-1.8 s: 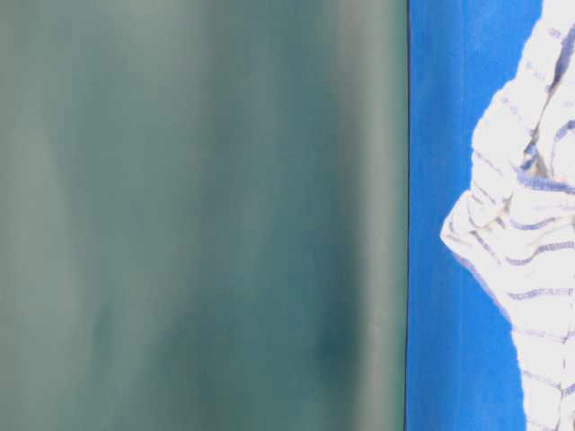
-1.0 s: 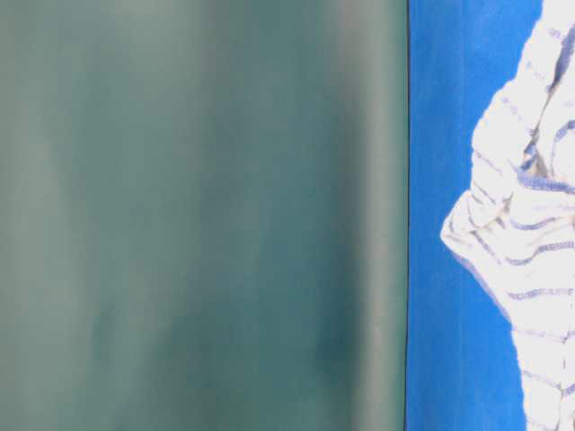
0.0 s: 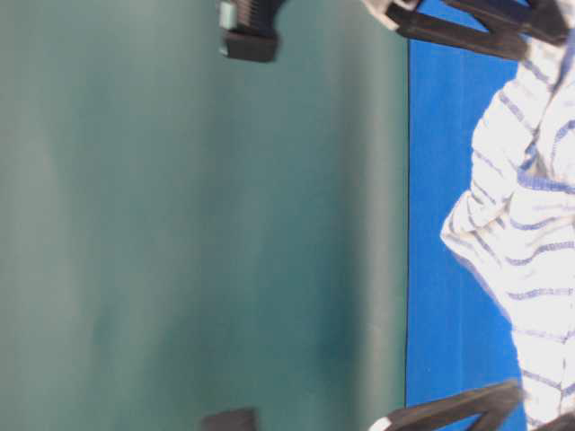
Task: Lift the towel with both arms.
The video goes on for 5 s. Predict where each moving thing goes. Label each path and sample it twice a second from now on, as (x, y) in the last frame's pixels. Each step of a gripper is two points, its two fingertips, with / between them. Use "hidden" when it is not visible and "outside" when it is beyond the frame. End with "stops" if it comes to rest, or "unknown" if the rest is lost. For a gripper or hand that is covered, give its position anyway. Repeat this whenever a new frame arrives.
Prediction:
blue-striped white towel: (529, 220) (530, 220) (528, 210) (422, 212) (197, 225) (92, 229) (170, 216) (516, 181) (519, 189) stops
left gripper: (521, 390)/(573, 417) (550, 374)/(573, 381) (544, 385)/(554, 392) (380, 383)/(383, 390) (119, 392)/(122, 399) (16, 389)/(19, 397) (12, 371)/(16, 380) (50, 358)/(54, 369) (257, 345)/(276, 368) (435, 339)/(477, 364) (543, 336)/(573, 362)
right gripper: (525, 51)/(566, 34) (545, 66)/(573, 56) (530, 68)/(541, 61) (379, 86)/(382, 80) (132, 101)/(136, 95) (21, 105)/(25, 99) (7, 106)/(11, 100) (50, 104)/(56, 97) (246, 91)/(253, 83) (419, 110)/(443, 102) (522, 118)/(557, 110)

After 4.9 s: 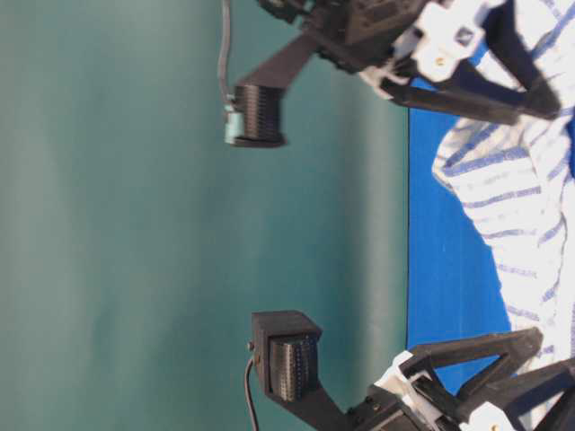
blue-striped white towel: (521, 189) (523, 191) (520, 189) (423, 196) (223, 204) (117, 205) (104, 217) (280, 212) (512, 196) stops
left gripper: (540, 337)/(573, 366) (554, 332)/(569, 346) (547, 349)/(553, 357) (400, 363)/(404, 370) (168, 366)/(171, 373) (34, 362)/(37, 370) outside outside (197, 333)/(207, 341) (422, 302)/(465, 314) (526, 295)/(573, 305)
right gripper: (517, 118)/(557, 110) (541, 118)/(559, 111) (511, 124)/(518, 117) (339, 122)/(343, 115) (104, 113)/(109, 108) outside outside outside (163, 75)/(172, 66) (381, 38)/(407, 25) (519, 11)/(559, 0)

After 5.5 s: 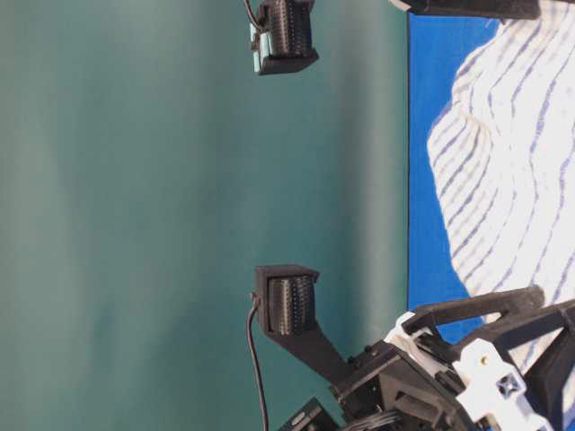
blue-striped white towel: (512, 196) (511, 193) (476, 193) (327, 214) (183, 234) (148, 236) (311, 226) (515, 215) stops
left gripper: (542, 295)/(573, 307) (573, 291)/(573, 298) (445, 329)/(448, 337) (217, 350)/(220, 359) (48, 370)/(50, 378) outside outside (158, 361)/(165, 375) (367, 345)/(402, 377) (502, 341)/(543, 379) (552, 339)/(573, 366)
right gripper: (538, 12)/(573, 0) (554, 8)/(563, 3) (422, 44)/(428, 37) (193, 80)/(198, 74) outside outside outside (129, 95)/(139, 87) (339, 81)/(364, 67) (478, 82)/(512, 62) (559, 78)/(573, 61)

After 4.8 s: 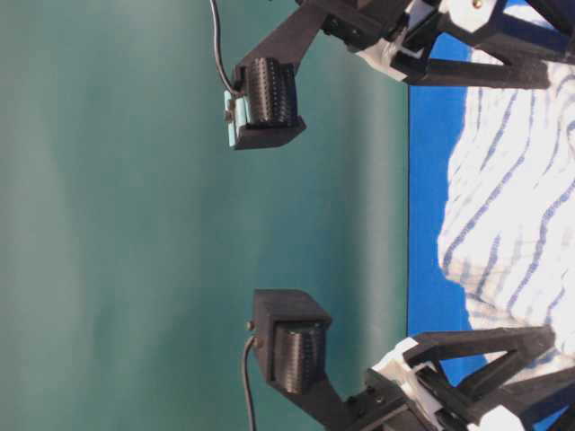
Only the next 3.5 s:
blue-striped white towel: (516, 215) (518, 215) (516, 211) (380, 236) (204, 260) (135, 283) (157, 278) (508, 247)
left gripper: (553, 337)/(573, 374) (551, 343)/(573, 355) (534, 359)/(538, 367) (234, 365)/(238, 375) outside outside outside outside
right gripper: (548, 80)/(573, 56) (573, 76)/(573, 69) (530, 94)/(536, 87) (236, 115)/(241, 108) outside outside outside outside

